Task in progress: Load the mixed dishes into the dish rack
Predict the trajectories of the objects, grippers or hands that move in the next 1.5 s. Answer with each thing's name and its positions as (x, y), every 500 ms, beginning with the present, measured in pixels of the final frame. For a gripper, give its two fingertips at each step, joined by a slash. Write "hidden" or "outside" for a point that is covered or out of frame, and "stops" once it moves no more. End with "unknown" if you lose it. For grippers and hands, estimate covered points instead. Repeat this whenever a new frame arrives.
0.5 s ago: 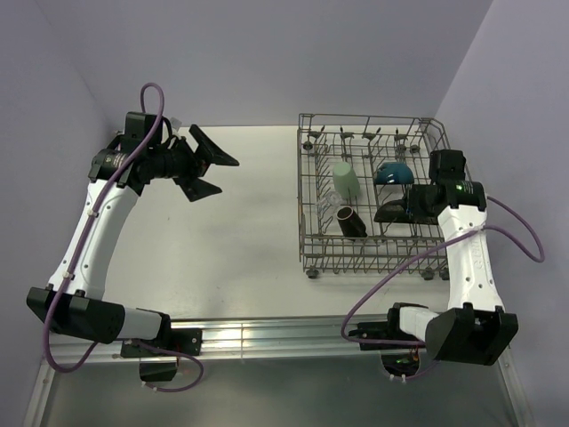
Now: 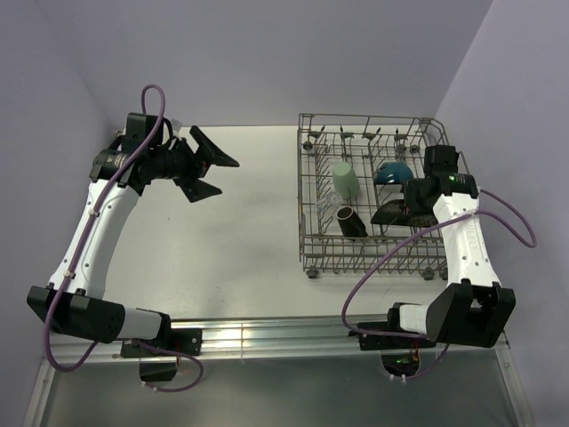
robot's left gripper: (221, 190)/(237, 164) (222, 195)/(238, 169) (221, 196)/(237, 169) (224, 206)/(241, 181)
robot's right gripper: (403, 194)/(403, 208) (405, 176)/(406, 200) (404, 161)/(407, 185) (363, 166)/(384, 182)

